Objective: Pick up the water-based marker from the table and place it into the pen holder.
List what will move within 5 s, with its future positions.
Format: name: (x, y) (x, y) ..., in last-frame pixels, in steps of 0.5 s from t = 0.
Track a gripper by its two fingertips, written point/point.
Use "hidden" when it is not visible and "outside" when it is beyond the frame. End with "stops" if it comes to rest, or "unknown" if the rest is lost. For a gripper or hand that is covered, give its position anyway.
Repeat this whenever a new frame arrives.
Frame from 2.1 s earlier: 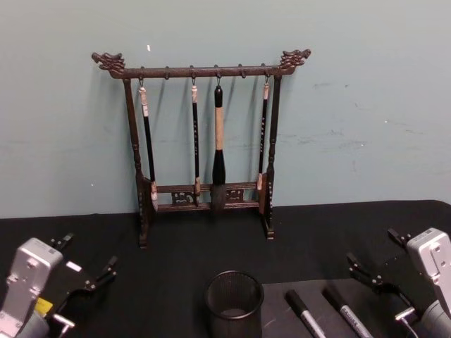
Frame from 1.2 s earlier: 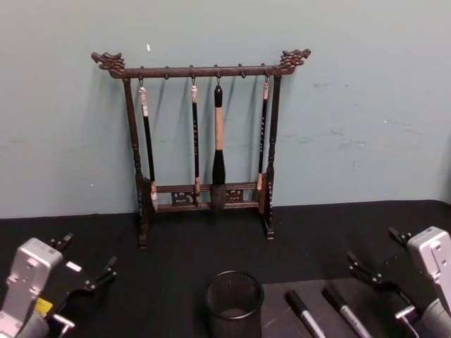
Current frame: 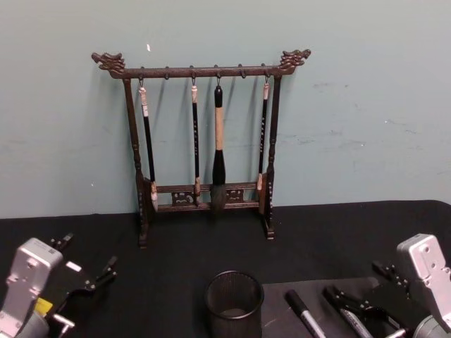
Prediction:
black-capped gray marker: (350, 315) (350, 315) (350, 315) (350, 315) (350, 315) (350, 315) (350, 315) (350, 315) (348, 299) (329, 263) (287, 237)
right gripper: (331, 288)/(374, 265) (327, 299)/(367, 281) (323, 308)/(361, 288) (321, 311)/(360, 292) (321, 312)/(359, 293) (327, 310)/(355, 296) (334, 307)/(349, 299) (337, 306)/(347, 301) (335, 287)/(345, 281) (316, 248)/(326, 241) (274, 221)/(284, 213)

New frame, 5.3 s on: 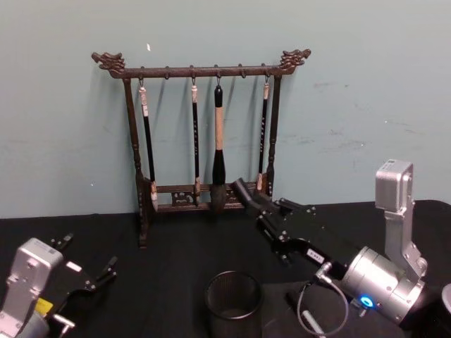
black-capped gray marker: (262, 222) (240, 236) (220, 247) (210, 249) (210, 250) (224, 290) (238, 304) (224, 307) (223, 302) (225, 310) (224, 308)
right gripper: (249, 206)/(259, 196) (226, 220)/(236, 210) (206, 230)/(217, 220) (197, 234)/(208, 223) (197, 234)/(207, 223) (192, 234)/(209, 220) (186, 240)/(214, 216) (184, 242)/(216, 215) (189, 239)/(222, 213) (215, 231)/(251, 208) (256, 245)/(294, 226)

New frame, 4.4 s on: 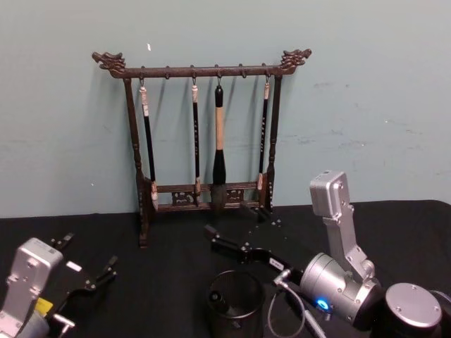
right gripper: (206, 228)/(242, 205) (248, 242)/(285, 223) (285, 263)/(323, 245) (284, 288)/(322, 268) (283, 309)/(321, 288) (280, 315)/(319, 295) (280, 318)/(319, 298) (280, 318)/(319, 298) (284, 316)/(314, 300) (292, 312)/(309, 304) (296, 303)/(307, 297)

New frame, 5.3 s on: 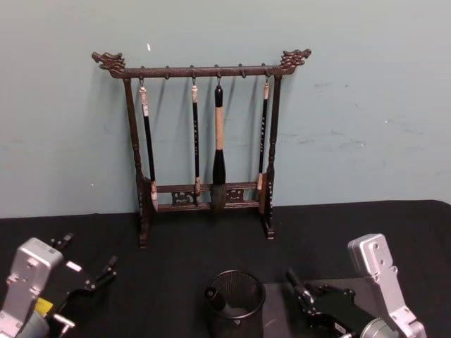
black-capped gray marker: (310, 299) (295, 271) (279, 245) (253, 247) (229, 250) (224, 256) (226, 287) (227, 297) stops
right gripper: (297, 290)/(308, 284) (280, 259)/(292, 252) (263, 231)/(275, 223) (238, 234)/(249, 226) (213, 238)/(224, 229) (207, 244)/(218, 234) (201, 244)/(219, 231) (197, 250)/(227, 226) (225, 240)/(263, 217) (264, 249)/(305, 232) (286, 263)/(329, 249)

